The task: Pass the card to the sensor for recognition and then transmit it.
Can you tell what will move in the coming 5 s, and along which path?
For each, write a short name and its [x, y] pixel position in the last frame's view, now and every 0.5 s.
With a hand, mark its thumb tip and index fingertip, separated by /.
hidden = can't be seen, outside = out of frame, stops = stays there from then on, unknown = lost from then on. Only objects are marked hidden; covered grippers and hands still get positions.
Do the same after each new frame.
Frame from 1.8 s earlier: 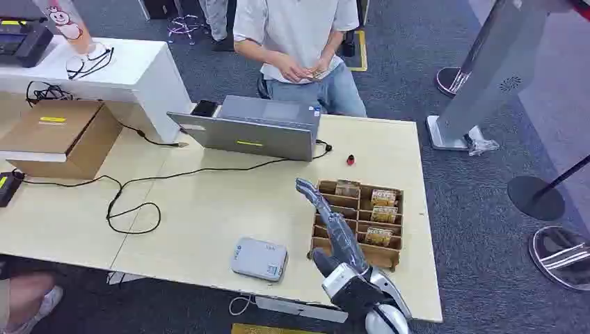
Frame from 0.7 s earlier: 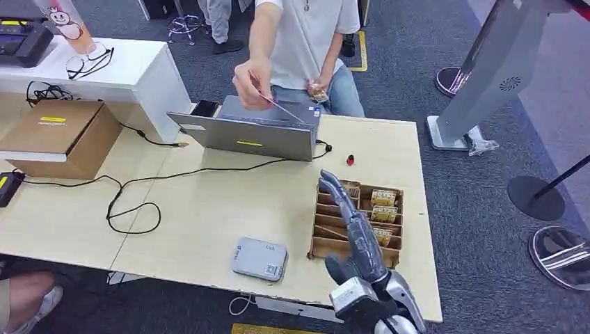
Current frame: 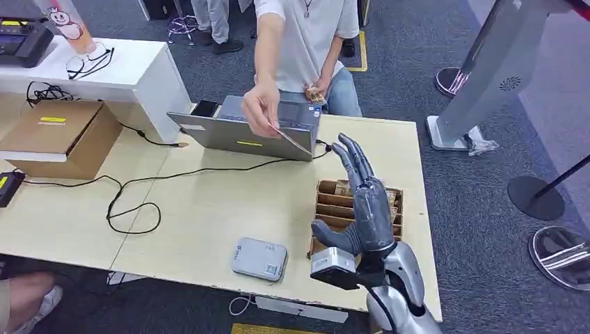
yellow hotel card: [292, 140] [297, 153] [283, 179] [282, 182] [286, 171] [289, 173] [266, 193] [245, 223] [233, 246] [237, 252] [245, 252]
robot hand: [314, 224]/[333, 145] [286, 197]/[313, 130] [289, 194]/[303, 130] [288, 192]/[301, 132] [298, 173]/[294, 166] [296, 176]/[297, 162] [276, 191]/[275, 178] [254, 218]/[253, 205] [239, 241]/[238, 226] [239, 247]/[239, 233] [246, 247]/[246, 234]
human hand on the left: [277, 127]/[277, 136] [282, 141]/[278, 148] [270, 163]/[264, 167] [268, 172]/[261, 175] [271, 169]/[268, 175] [266, 125]/[240, 149] [340, 63]/[343, 63] [353, 56]/[357, 60] [350, 61]/[350, 73] [345, 60]/[345, 72] [334, 52]/[337, 59]
human hand on the right: [308, 92]/[313, 99] [312, 95]/[315, 102] [312, 98]/[317, 104] [312, 98]/[317, 105] [313, 99]/[318, 105] [313, 96]/[317, 102] [316, 85]/[323, 96] [328, 74]/[335, 83] [336, 67]/[343, 75] [335, 62]/[341, 71] [328, 52]/[334, 58]

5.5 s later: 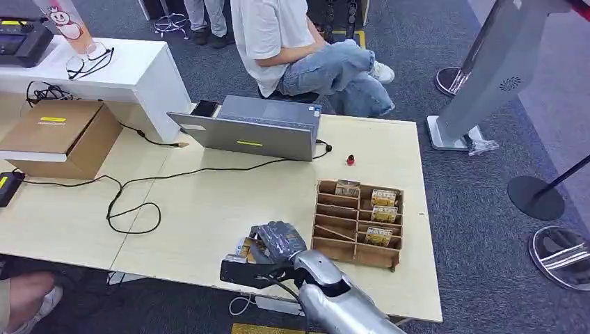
yellow hotel card: [253, 253] [257, 253] [258, 254] [258, 256] [257, 258] [256, 259] [255, 259] [255, 260] [255, 260] [248, 256] [240, 249]
robot hand: [254, 246]/[252, 235] [257, 248]/[255, 235] [257, 248]/[256, 236] [257, 250]/[255, 237] [256, 251]/[254, 238] [255, 252]/[253, 239] [254, 252]/[253, 239] [254, 253]/[253, 240] [254, 254]/[253, 240] [248, 250]/[246, 237] [241, 243]/[239, 230]
human hand on the left: [324, 43]/[328, 46] [350, 54]/[356, 58] [351, 57]/[355, 62] [350, 52]/[356, 55] [348, 54]/[354, 57] [341, 64]/[345, 71] [332, 68]/[339, 78] [330, 73]/[337, 83] [329, 78]/[336, 87] [327, 82]/[333, 91] [325, 84]/[331, 93]
human hand on the right: [322, 42]/[326, 45] [340, 55]/[348, 60] [341, 57]/[348, 62] [338, 49]/[347, 53] [337, 51]/[347, 55] [335, 62]/[343, 68] [329, 68]/[336, 76] [328, 73]/[334, 82] [327, 78]/[333, 87] [326, 82]/[331, 91] [325, 85]/[329, 93]

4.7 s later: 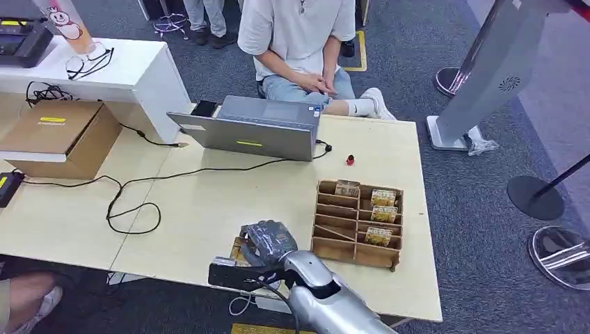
yellow hotel card: [243, 254] [237, 245] [235, 243] [241, 233] [251, 216] [262, 199] [294, 179] [307, 176] [311, 175] [309, 175] [303, 175]
robot hand: [243, 247]/[242, 234] [239, 240]/[237, 227] [237, 238]/[236, 225] [245, 228]/[244, 215] [260, 212]/[260, 199] [275, 196]/[276, 184] [309, 180]/[311, 169] [320, 178]/[324, 166] [321, 179]/[323, 167] [316, 180]/[317, 168] [309, 183]/[310, 164]
human hand on the left: [325, 83]/[332, 92] [325, 85]/[330, 94] [324, 76]/[330, 89] [319, 69]/[325, 82] [312, 62]/[317, 75] [305, 55]/[309, 68] [287, 77]/[289, 94] [296, 125]/[275, 138] [301, 158]/[295, 173] [291, 167]/[296, 181] [283, 167]/[290, 182]

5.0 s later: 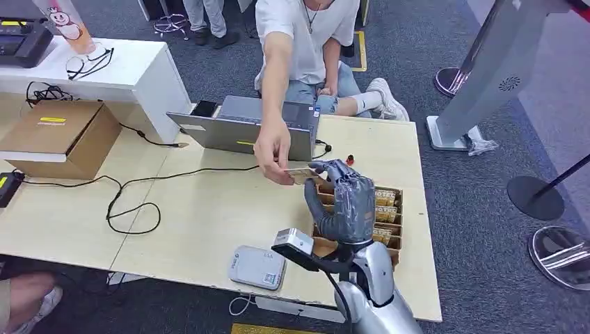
yellow hotel card: [303, 175] [278, 135] hidden [332, 77] hidden hidden hidden hidden hidden hidden [333, 80]
robot hand: [309, 183]/[310, 164] [295, 197]/[325, 139] [293, 198]/[320, 140] [294, 208]/[306, 150] [296, 218]/[296, 159] [299, 222]/[297, 163] [302, 227]/[299, 169] [305, 232]/[300, 174] [315, 232]/[314, 175] [329, 231]/[331, 175] [335, 230]/[336, 174]
human hand on the left: [283, 167]/[290, 182] [260, 124]/[265, 140] [350, 18]/[357, 13] [344, 69]/[349, 75] [351, 57]/[352, 65] [350, 50]/[355, 57] [347, 53]/[354, 62] [343, 55]/[352, 66] [342, 69]/[348, 76] [335, 76]/[340, 84] [331, 75]/[337, 87]
human hand on the right: [322, 90]/[327, 96] [321, 90]/[327, 95] [318, 83]/[324, 91] [326, 73]/[333, 81] [334, 61]/[341, 67] [337, 50]/[345, 54] [338, 53]/[347, 59] [339, 57]/[348, 64] [337, 67]/[345, 74] [332, 73]/[339, 82] [330, 76]/[336, 86]

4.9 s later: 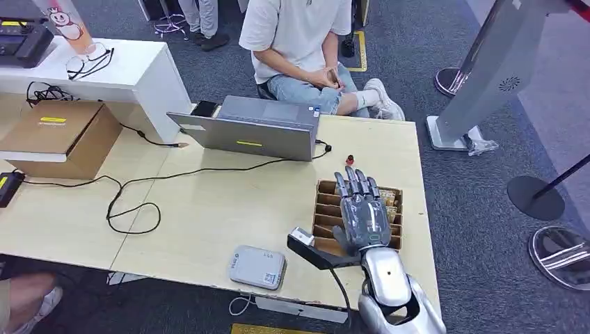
yellow hotel card: [334, 78] [332, 86] [331, 88] hidden hidden hidden [330, 90] hidden hidden [337, 91] [337, 91]
robot hand: [335, 229]/[336, 173] [336, 232]/[336, 177] [335, 233]/[335, 178] [335, 228]/[335, 182] [336, 223]/[335, 192] [336, 225]/[335, 194] [336, 224]/[334, 195] [337, 221]/[336, 194] [347, 219]/[346, 191] [357, 217]/[357, 189] [362, 217]/[363, 190]
human hand on the left: [331, 73]/[337, 86] [329, 81]/[336, 90] [329, 83]/[336, 93] [330, 84]/[337, 93] [330, 85]/[336, 94] [327, 85]/[333, 95] [326, 86]/[331, 95] [328, 95]/[332, 103] [334, 140]/[332, 149] [341, 186]/[333, 194] [348, 155]/[347, 160]
human hand on the right: [330, 75]/[336, 85] [328, 82]/[335, 90] [329, 84]/[335, 92] [330, 84]/[336, 92] [330, 85]/[336, 93] [328, 86]/[334, 95] [327, 87]/[333, 96] [328, 87]/[333, 95] stops

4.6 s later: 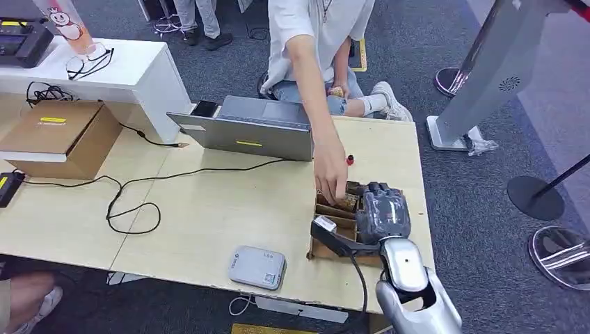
robot hand: [359, 217]/[359, 188] [363, 217]/[364, 190] [368, 218]/[369, 192] [369, 218]/[372, 194] [368, 217]/[372, 192] [359, 216]/[362, 189] [347, 225]/[351, 191] [341, 226]/[344, 198] [339, 224]/[339, 198] [336, 223]/[335, 197] [336, 222]/[335, 195]
human hand on the left: [342, 195]/[333, 203] [349, 145]/[351, 149] [357, 96]/[369, 94] [344, 60]/[351, 64] [329, 68]/[329, 76] [329, 79]/[330, 88] [331, 82]/[334, 92] stops

